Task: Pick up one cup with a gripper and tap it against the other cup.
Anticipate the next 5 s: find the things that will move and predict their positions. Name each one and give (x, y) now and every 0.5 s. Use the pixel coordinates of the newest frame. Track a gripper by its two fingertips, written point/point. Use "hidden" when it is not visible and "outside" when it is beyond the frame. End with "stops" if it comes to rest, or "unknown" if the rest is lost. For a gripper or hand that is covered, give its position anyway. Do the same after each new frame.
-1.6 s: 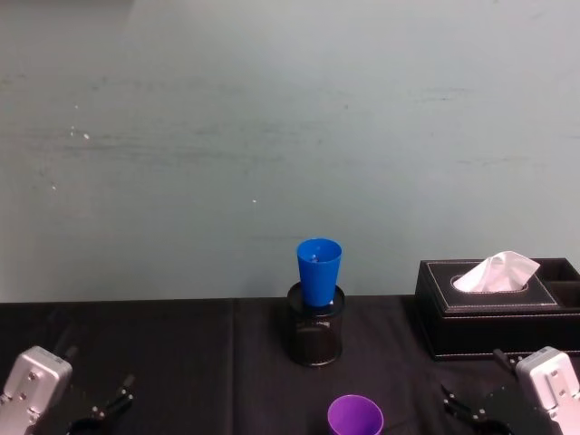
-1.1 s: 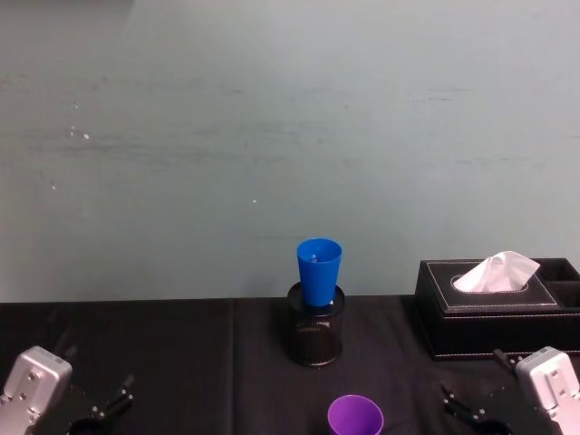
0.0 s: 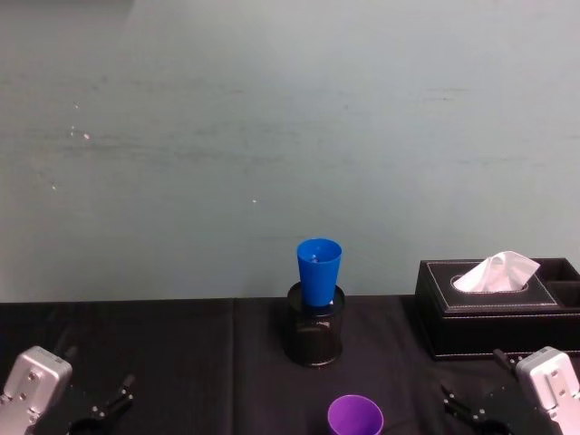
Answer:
right gripper: (442, 387)/(497, 352) (441, 382)/(496, 348) (440, 378)/(495, 344) (436, 398)/(487, 369) (430, 433)/(474, 414) (401, 433)/(444, 411) (372, 433)/(414, 407) (343, 433)/(383, 403) (333, 433)/(373, 403) (328, 433)/(367, 401) (327, 433)/(365, 401)

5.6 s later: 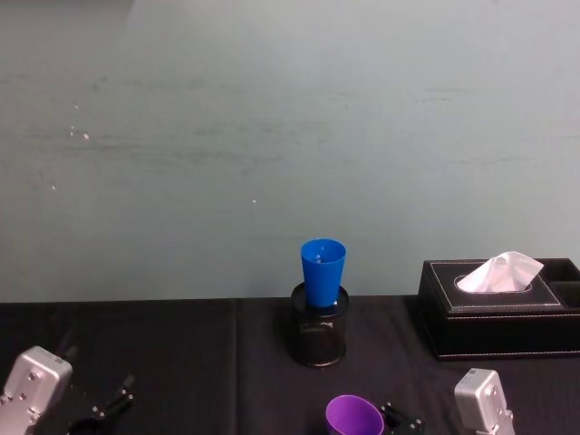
purple plastic cup: (353, 430) (356, 419) (356, 410) (353, 400) (351, 389) (351, 379) (347, 372) stops
right gripper: (331, 433)/(364, 406) (333, 422)/(368, 394) (333, 412)/(369, 383) (330, 402)/(366, 372) (328, 390)/(363, 360) (327, 379)/(363, 349) (323, 371)/(359, 342) stops

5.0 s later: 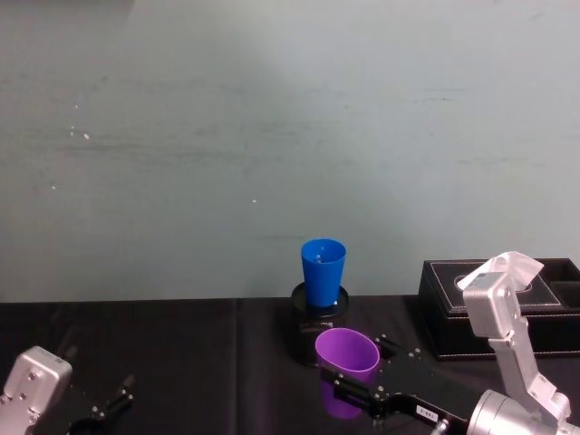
purple plastic cup: (346, 372) (346, 372) (345, 369) (342, 354) (339, 330) (333, 314) (331, 304) (330, 296) (329, 288) (330, 279) (329, 277)
right gripper: (322, 371)/(358, 342) (322, 371)/(358, 342) (320, 368)/(357, 339) (318, 352)/(354, 326) (315, 326)/(349, 305) (311, 307)/(344, 289) (308, 299)/(342, 281) (308, 291)/(341, 273) (307, 283)/(340, 266) (309, 272)/(342, 256) (307, 270)/(340, 255)

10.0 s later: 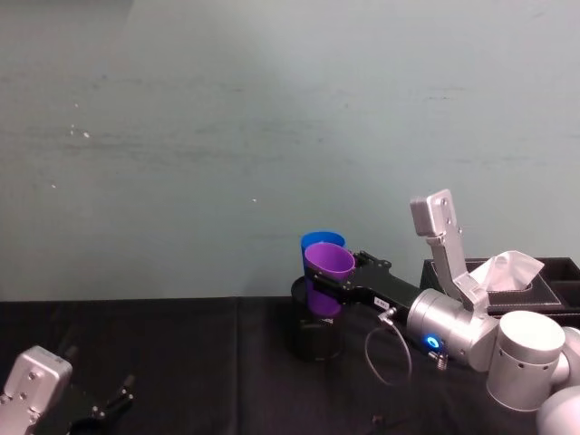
purple plastic cup: (327, 277) (334, 296) (345, 334) (356, 375) (357, 403) (353, 416) (351, 419) (349, 423) stops
right gripper: (305, 271)/(339, 255) (312, 290)/(347, 272) (322, 332)/(357, 307) (334, 377)/(370, 347) (335, 408)/(370, 376) (331, 422)/(366, 390) (329, 427)/(364, 395) (326, 432)/(362, 400) (322, 433)/(363, 393) (327, 419)/(366, 380) (366, 379)/(413, 351)

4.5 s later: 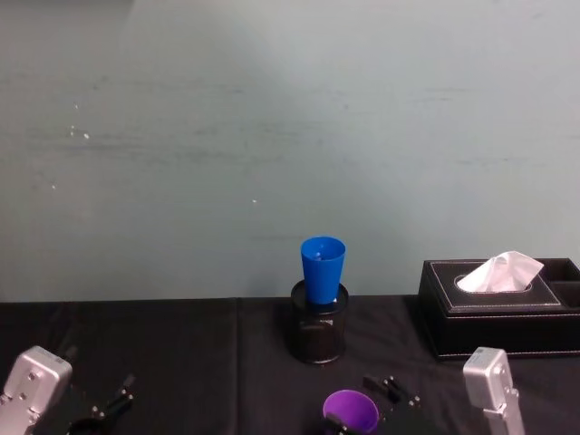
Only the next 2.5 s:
right gripper: (327, 419)/(366, 380) (366, 379)/(413, 351) (404, 354)/(458, 336) (426, 352)/(482, 339) stops

